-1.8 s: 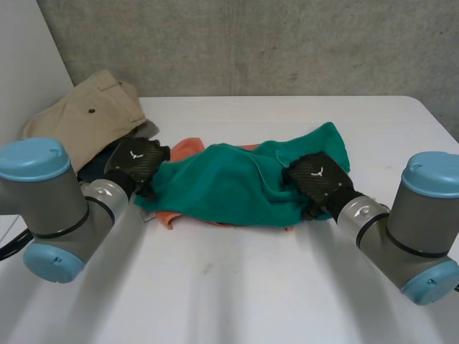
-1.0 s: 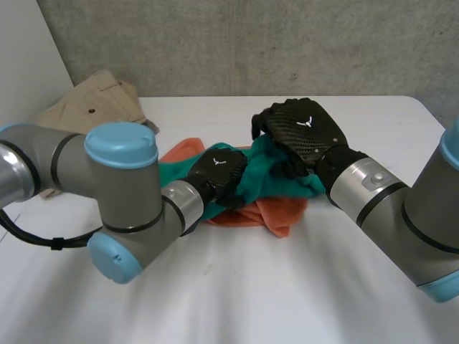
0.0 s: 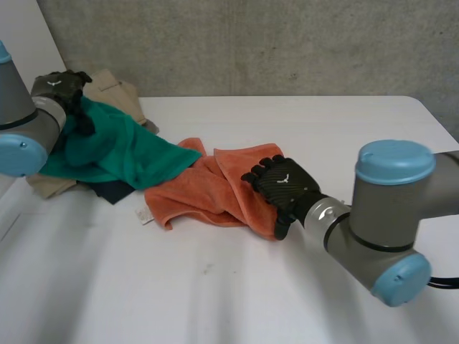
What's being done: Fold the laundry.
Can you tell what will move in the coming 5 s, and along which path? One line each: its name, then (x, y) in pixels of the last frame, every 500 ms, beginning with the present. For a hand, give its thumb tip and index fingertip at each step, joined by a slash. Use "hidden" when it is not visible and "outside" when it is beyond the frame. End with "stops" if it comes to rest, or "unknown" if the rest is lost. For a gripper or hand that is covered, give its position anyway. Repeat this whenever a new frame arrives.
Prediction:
orange towel: (219, 188) (229, 162) (264, 179) (267, 183) (252, 200) (245, 211) (253, 212) (262, 166) (258, 163) (249, 187) (232, 175)
left robot hand: (90, 133)/(91, 80) (171, 238)/(194, 177) (191, 210)/(200, 150) (216, 207)/(218, 179) (178, 205)/(188, 159) (163, 227)/(179, 168) (190, 243)/(201, 196) (199, 133)/(205, 111) (181, 129)/(191, 108) (166, 170)/(179, 148) (149, 141)/(162, 117)
right robot hand: (279, 236)/(242, 178) (268, 128)/(255, 97) (277, 122)/(270, 90) (285, 129)/(278, 95) (307, 161)/(277, 111) (308, 183)/(267, 142) (297, 185)/(267, 170) (325, 117)/(310, 92) (321, 125)/(301, 90) (302, 179)/(272, 142) (303, 193)/(272, 173)

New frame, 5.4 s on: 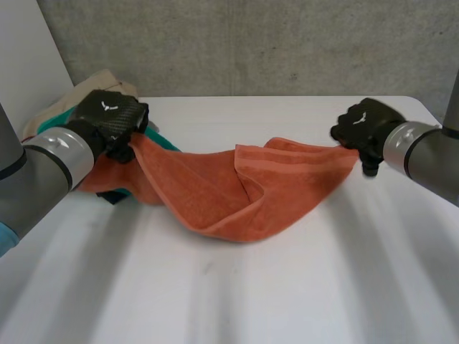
orange towel: (226, 183) (214, 178) (236, 140) (258, 102) (256, 49) (242, 156) (241, 156) (242, 162) (243, 162) (261, 192) (280, 157)
left robot hand: (131, 156)/(142, 132) (120, 133)/(132, 109) (120, 81)/(129, 60) (119, 28)/(125, 11) (114, 42)/(121, 33) (137, 184)/(147, 161) (120, 169)/(133, 147) (116, 160)/(125, 138) (116, 158)/(126, 136) (110, 218)/(134, 191) (119, 157)/(141, 128)
right robot hand: (369, 174)/(334, 136) (282, 206)/(240, 179) (328, 141)/(299, 114) (374, 76)/(358, 49) (382, 48)/(376, 32) (340, 183)/(327, 160) (348, 190)/(342, 161) (341, 195)/(339, 161) (338, 189)/(335, 165) (401, 202)/(382, 184) (448, 119)/(431, 96)

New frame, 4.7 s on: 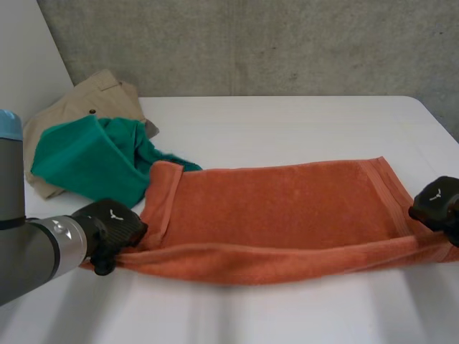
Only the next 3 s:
orange towel: (278, 221) (281, 113) (280, 54) (261, 154) (261, 154) (288, 217) (300, 200)
left robot hand: (105, 271)/(141, 238) (129, 82)/(142, 54) (115, 66)/(121, 44) (149, 178)/(158, 155) (141, 174)/(152, 152) (126, 269)/(155, 244) (156, 186)/(175, 165)
right robot hand: (448, 238)/(413, 215) (449, 40)/(443, 17) (442, 43)/(437, 20) (400, 165)/(392, 149) (396, 172)/(387, 155) (458, 233)/(440, 209) (425, 171)/(404, 146)

